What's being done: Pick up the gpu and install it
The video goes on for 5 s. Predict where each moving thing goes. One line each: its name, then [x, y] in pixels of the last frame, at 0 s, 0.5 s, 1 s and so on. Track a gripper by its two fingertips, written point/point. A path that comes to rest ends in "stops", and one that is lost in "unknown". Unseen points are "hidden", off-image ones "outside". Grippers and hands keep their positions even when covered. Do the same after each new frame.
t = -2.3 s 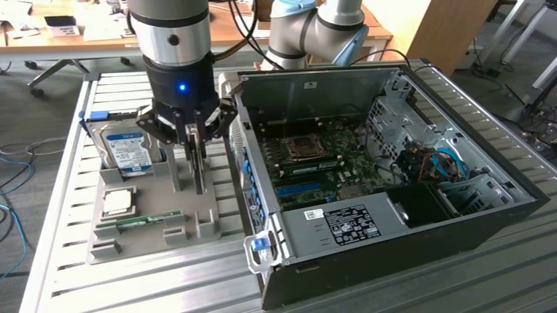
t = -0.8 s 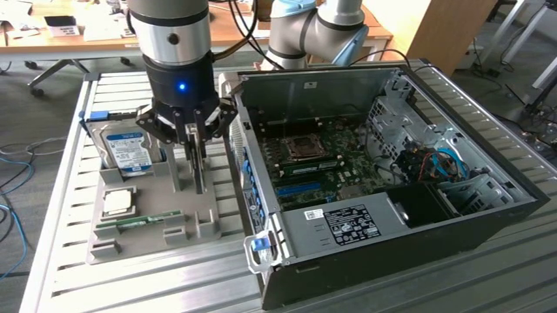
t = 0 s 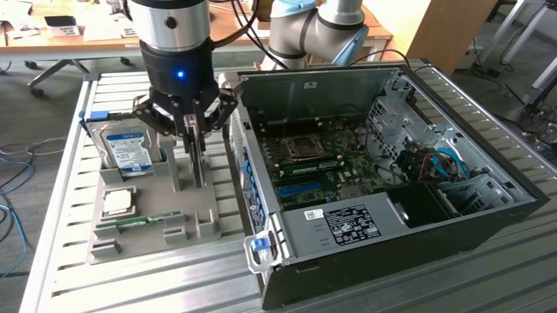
graphics card: [196, 154] [195, 148] [195, 142] [193, 135] [192, 128] [191, 122] [191, 121] [191, 119] [191, 116] [193, 115] [196, 115]
gripper: [201, 148]/[189, 150] [200, 143]/[189, 144] [200, 137]/[188, 139] [199, 131]/[187, 132] [198, 123]/[186, 125] [197, 118]/[185, 119] [197, 117]/[185, 119] [197, 116]/[184, 117] stops

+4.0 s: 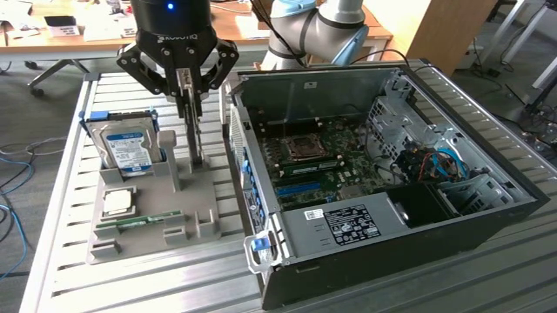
graphics card: [191, 116] [193, 115] [196, 115] [199, 115] [203, 115] [210, 114] [218, 112] [226, 111] [234, 110] [245, 109] [258, 109]
gripper: [197, 113]/[184, 114] [197, 113]/[184, 114] [199, 113]/[186, 114] [202, 113]/[190, 114] [207, 112]/[194, 113] [213, 111]/[200, 113] [220, 111]/[207, 112] [228, 110]/[216, 111] [237, 109]/[225, 110] [248, 108]/[236, 109] [259, 107]/[248, 108]

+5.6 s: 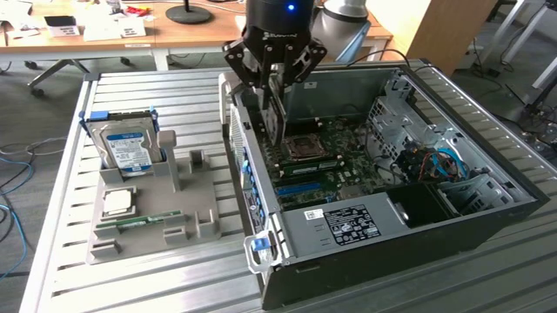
graphics card: [274, 107] [288, 107] [301, 105] [313, 104] [324, 103] [333, 103] [345, 102] [354, 100] [362, 99] [369, 98] [374, 97]
gripper: [275, 105]/[264, 106] [289, 103]/[278, 104] [302, 102]/[291, 103] [313, 101]/[303, 102] [324, 100]/[314, 101] [333, 99]/[324, 100] [344, 98]/[334, 99] [356, 97]/[346, 98] [367, 96]/[357, 96] [374, 95]/[365, 96] [378, 94]/[369, 95]

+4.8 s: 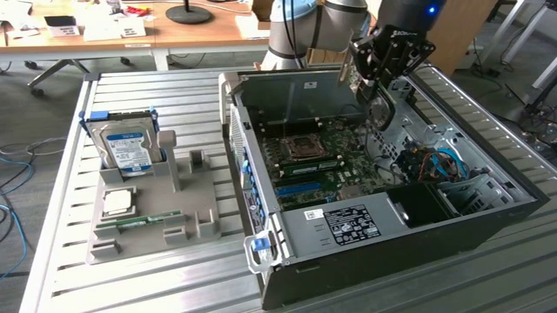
graphics card: [373, 97] [375, 97] [377, 97] [380, 97] [380, 96] [380, 96] [381, 96] [383, 96] stops
gripper: [377, 95]/[368, 95] [381, 94]/[372, 95] [383, 94]/[374, 95] [383, 94]/[374, 95] [384, 94]/[375, 95] [384, 94]/[375, 95] [384, 94]/[375, 95] [386, 94]/[377, 95] [389, 93]/[380, 94] stops

